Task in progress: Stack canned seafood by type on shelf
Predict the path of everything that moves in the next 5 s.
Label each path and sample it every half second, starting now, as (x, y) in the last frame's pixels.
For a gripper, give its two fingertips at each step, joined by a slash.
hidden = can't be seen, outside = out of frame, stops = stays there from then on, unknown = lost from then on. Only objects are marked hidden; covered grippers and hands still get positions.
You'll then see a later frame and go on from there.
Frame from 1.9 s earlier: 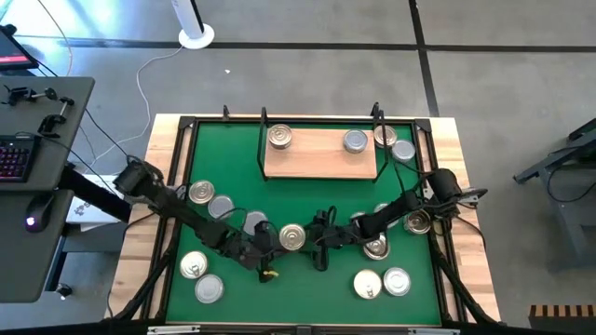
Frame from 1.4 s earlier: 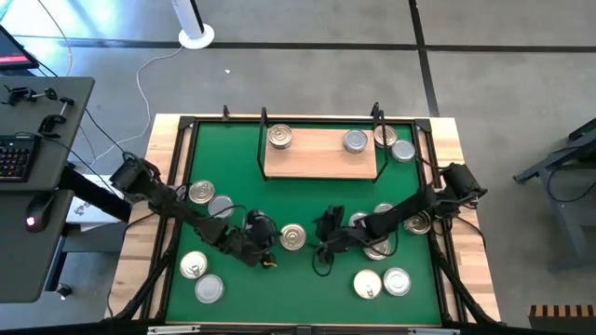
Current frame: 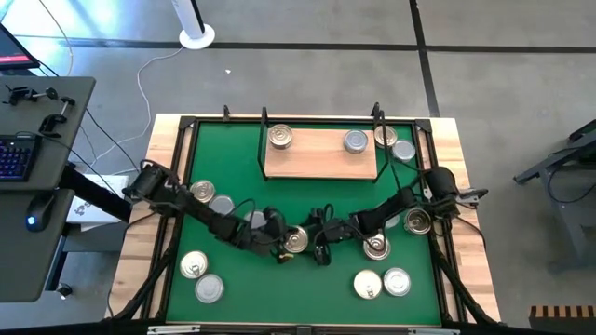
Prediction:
gold pull-tab can: (295, 239) (294, 236) (293, 236) (296, 206) (298, 176) (300, 145) (305, 144) (308, 148) stops
robot's left gripper: (297, 231)/(297, 231) (298, 230)/(298, 230) (300, 234)/(300, 234) (280, 240)/(280, 240) (256, 230)/(256, 230) (259, 224)/(259, 224) (287, 181)/(287, 181) (295, 167)/(295, 167) (308, 165)/(308, 165) (314, 153)/(314, 153) (314, 156)/(314, 156)
robot's right gripper: (296, 249)/(294, 225) (293, 246)/(293, 223) (293, 245)/(294, 224) (296, 242)/(300, 221) (294, 212)/(302, 192) (300, 156)/(312, 139) (304, 155)/(316, 138) (306, 159)/(316, 141) (312, 164)/(319, 144) (310, 159)/(317, 139) (321, 155)/(329, 134)

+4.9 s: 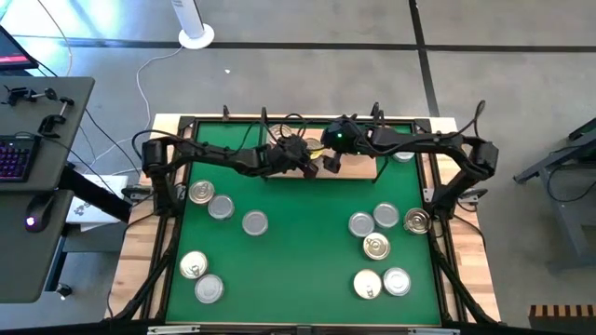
gold pull-tab can: (311, 150) (312, 150) (310, 151) (310, 141) (312, 137) (310, 138) stops
robot's left gripper: (314, 154)/(314, 154) (313, 165)/(313, 165) (280, 200)/(280, 200) (254, 209)/(254, 209) (253, 209)/(253, 209) (253, 209)/(253, 209) (254, 209)/(254, 209) (254, 210)/(254, 210) (256, 205)/(256, 205) stops
robot's right gripper: (320, 155)/(328, 134) (318, 158)/(327, 137) (304, 161)/(310, 143) (308, 149)/(309, 147) (305, 134)/(305, 134) (313, 133)/(313, 133) (307, 139)/(307, 139) (313, 125)/(313, 125) (340, 143)/(340, 143) (348, 143)/(348, 143) (355, 141)/(355, 141)

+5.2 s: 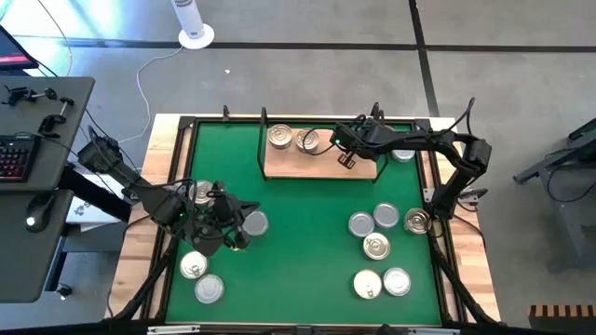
silver can: (361, 224) (361, 224) (361, 224) (338, 229) (323, 232) (323, 232) (323, 232) (319, 231) stops
robot's left gripper: (259, 203)/(259, 203) (259, 206)/(259, 206) (276, 226)/(276, 226) (311, 254)/(311, 254) (301, 250)/(301, 250) (304, 236)/(304, 236) (312, 229)/(312, 229) (309, 227)/(309, 227) (304, 229)/(304, 229) (308, 227)/(308, 227) (309, 227)/(309, 227)
robot's right gripper: (354, 140)/(354, 140) (346, 144)/(346, 144) (351, 236)/(351, 236) (342, 230)/(342, 230) (333, 237)/(335, 233) (333, 250)/(337, 228) (322, 244)/(326, 222) (320, 244)/(326, 223) (324, 245)/(329, 227) (319, 245)/(323, 225) (316, 246)/(318, 223)

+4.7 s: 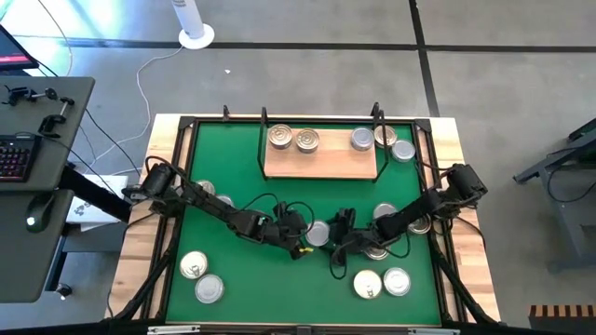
robot's left gripper: (308, 227)/(308, 227) (312, 228)/(312, 228) (313, 231)/(313, 231) (304, 234)/(304, 234) (306, 236)/(306, 236) (307, 238)/(307, 238) (307, 238)/(307, 238) (307, 238)/(307, 238) (308, 238)/(308, 238) (309, 239)/(309, 239) (308, 244)/(308, 244)

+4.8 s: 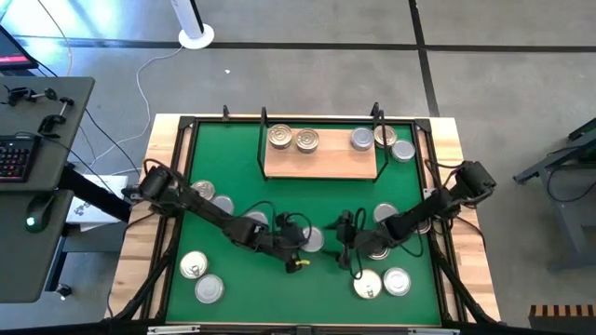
silver can: (311, 239) (311, 239) (311, 239) (310, 240) (308, 243) (306, 245) (306, 238) (307, 235) (312, 232) (314, 228) (312, 225)
robot's left gripper: (308, 243)/(308, 243) (300, 242)/(300, 242) (287, 235)/(287, 235) (291, 234)/(292, 234) (297, 239)/(297, 239) (301, 236)/(301, 236) (292, 233)/(292, 233) (291, 239)/(291, 239) (300, 239)/(300, 239) (305, 237)/(305, 237) (305, 234)/(305, 234)
robot's right gripper: (320, 252)/(322, 231) (314, 258)/(313, 236) (322, 256)/(324, 233) (319, 251)/(320, 229) (310, 255)/(310, 232) (305, 254)/(306, 231) (306, 248)/(311, 226) (317, 250)/(320, 229) (313, 246)/(315, 223) (311, 248)/(312, 224) (327, 239)/(329, 216)

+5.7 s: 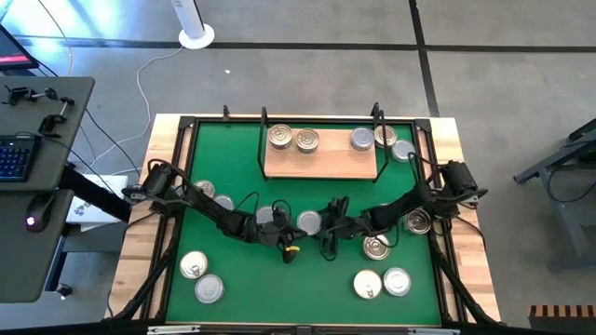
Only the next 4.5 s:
silver can: (309, 222) (305, 238) (300, 253) (292, 259) (287, 262) (284, 258) (286, 248) (286, 255) (286, 253) (285, 248)
robot's left gripper: (306, 232)/(306, 232) (295, 237)/(295, 237) (292, 245)/(292, 245) (298, 244)/(298, 244) (271, 261)/(271, 261) (275, 265)/(275, 265) (282, 262)/(282, 262) (273, 270)/(273, 270) (282, 262)/(282, 262) (285, 272)/(285, 272)
robot's right gripper: (311, 240)/(314, 218) (318, 255)/(320, 235) (309, 264)/(307, 243) (300, 271)/(298, 250) (308, 283)/(302, 262) (298, 275)/(294, 254) (294, 266)/(293, 241) stops

